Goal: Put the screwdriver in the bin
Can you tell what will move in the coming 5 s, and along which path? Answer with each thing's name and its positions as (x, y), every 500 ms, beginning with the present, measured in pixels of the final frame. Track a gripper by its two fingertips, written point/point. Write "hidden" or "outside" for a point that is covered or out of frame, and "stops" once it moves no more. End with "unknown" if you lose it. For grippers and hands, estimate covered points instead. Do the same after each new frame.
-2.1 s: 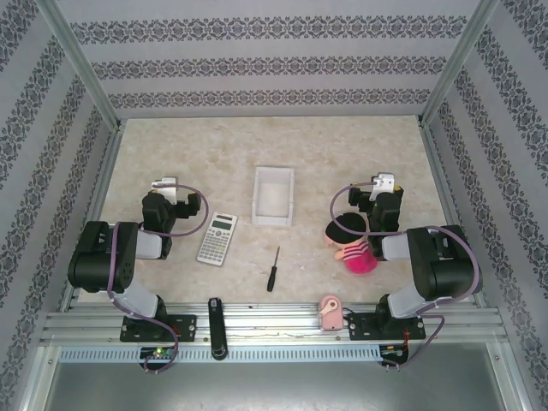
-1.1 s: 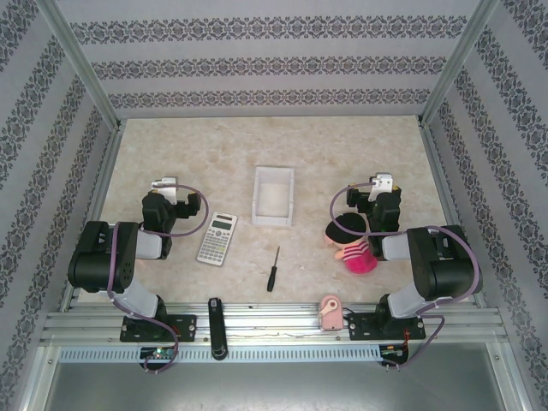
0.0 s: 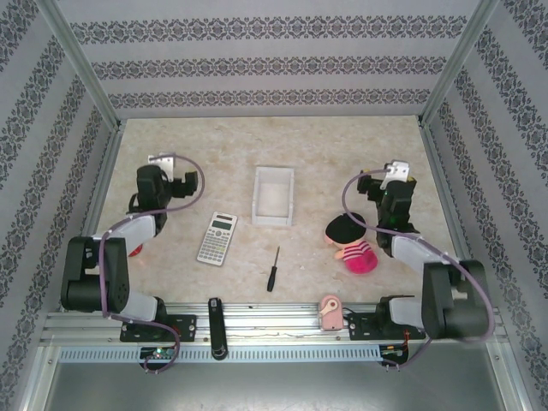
left gripper: (146, 173)/(195, 173) (147, 174)/(195, 178) (148, 175)/(195, 184) (149, 177)/(194, 188) (149, 180)/(194, 191) (151, 178)/(197, 190) (154, 176)/(199, 188) (155, 176)/(200, 187) (154, 176)/(199, 187) (152, 174)/(197, 186) (150, 171)/(195, 183)
right gripper: (362, 172)/(414, 180) (324, 217)/(357, 206) (285, 262)/(300, 233) (262, 291)/(267, 251) (263, 295)/(270, 259) (266, 290)/(272, 267) (269, 285)/(274, 274) (271, 283)/(275, 277) (272, 283)/(276, 277) (275, 279)/(280, 273) (282, 256)/(286, 250)

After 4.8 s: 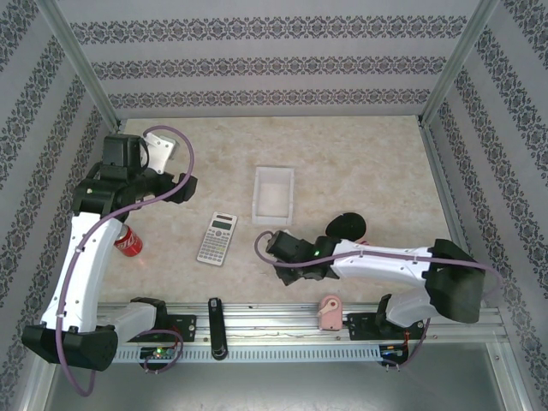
left gripper: (150, 171)/(195, 183) (150, 171)/(195, 183) (150, 172)/(194, 185) (150, 173)/(193, 188) (150, 174)/(193, 189) (150, 174)/(193, 190) (150, 175)/(193, 190) (150, 175)/(193, 191) (154, 178)/(197, 193) (153, 185)/(197, 194) (148, 194)/(195, 196)
right gripper: (280, 271)/(284, 265) (284, 232)/(289, 227) (279, 224)/(284, 220) (273, 216)/(279, 212) (269, 210)/(275, 206) (267, 212)/(277, 205) (266, 213)/(278, 201) (271, 211)/(286, 190) (300, 214)/(334, 200) (346, 196)/(396, 200) (367, 191)/(420, 202)

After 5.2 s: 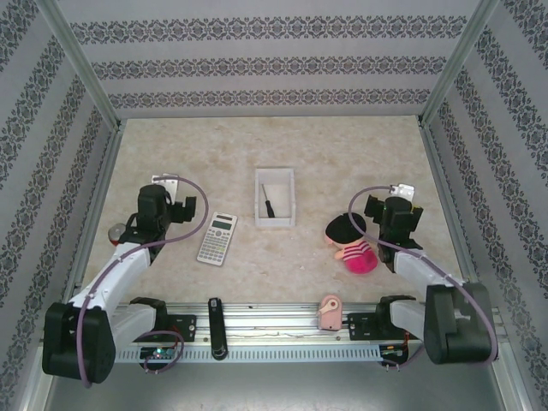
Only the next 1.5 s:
right gripper: (369, 197)/(420, 208) (369, 188)/(418, 197) (354, 191)/(402, 194) (353, 188)/(401, 190)

